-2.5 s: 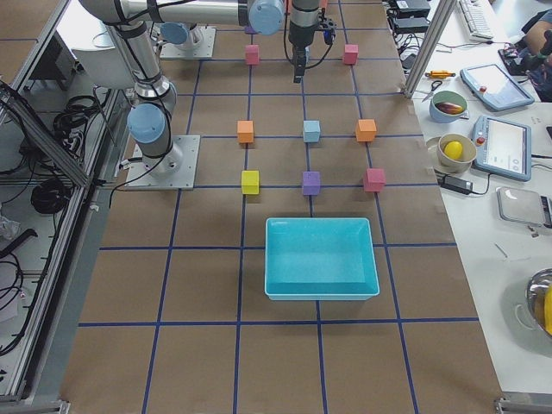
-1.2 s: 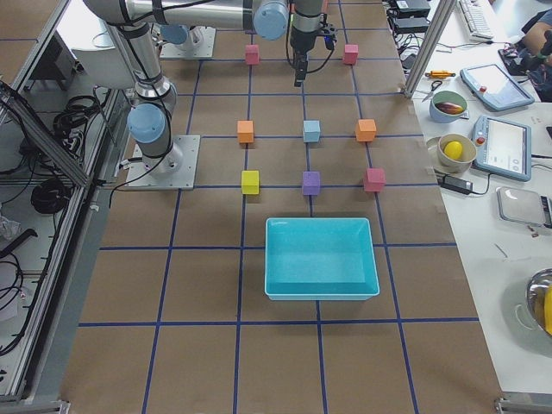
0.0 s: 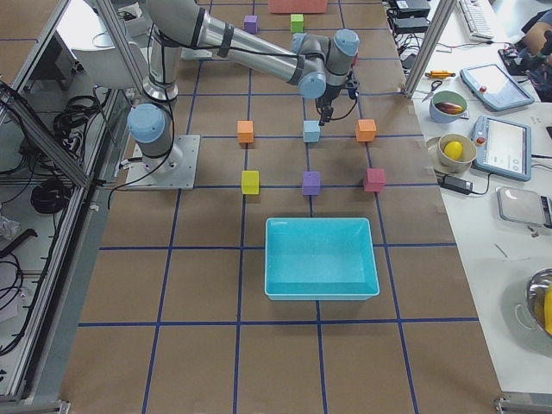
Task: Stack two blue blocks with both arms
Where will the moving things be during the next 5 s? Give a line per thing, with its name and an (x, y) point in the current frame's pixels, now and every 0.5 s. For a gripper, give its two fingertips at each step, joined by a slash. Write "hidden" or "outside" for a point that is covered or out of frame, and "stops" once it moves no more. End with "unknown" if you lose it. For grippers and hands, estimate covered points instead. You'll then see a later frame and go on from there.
light blue block: (311, 131) (311, 131) (311, 131) (307, 122) (300, 105) (293, 88) (284, 84) (280, 86) stops
robot's left gripper: outside outside outside outside outside outside outside outside outside/(301, 2) (303, 13)/(304, 24) (301, 34)/(301, 45)
robot's right gripper: (319, 107)/(321, 124) (317, 116)/(319, 133) (313, 122)/(315, 139) (314, 126)/(316, 139) (315, 118)/(316, 128) (297, 85)/(297, 95) (288, 81)/(287, 90) (284, 84)/(283, 92) (283, 85)/(281, 93) (283, 84)/(281, 97) (290, 79)/(287, 94)

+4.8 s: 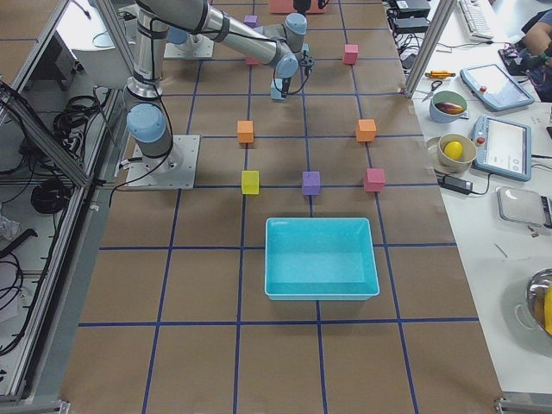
light blue block: (301, 54) (301, 54) (301, 54) (304, 52) (297, 59) (285, 71) (281, 75) stops
robot's left gripper: (301, 28)/(302, 39) (303, 39)/(303, 51) (301, 46)/(302, 56) (304, 46)/(304, 52) (297, 52)/(296, 58) (284, 67)/(283, 73) (280, 71)/(279, 77) (278, 71)/(277, 77) (278, 72)/(277, 79) (284, 61)/(282, 73) (301, 17)/(299, 29)
robot's right gripper: (287, 82)/(284, 96) (297, 76)/(295, 92) (307, 77)/(306, 93) (316, 65)/(315, 81) (311, 62)/(311, 78) (310, 66)/(311, 83) (306, 66)/(307, 84) (302, 66)/(303, 84) stops

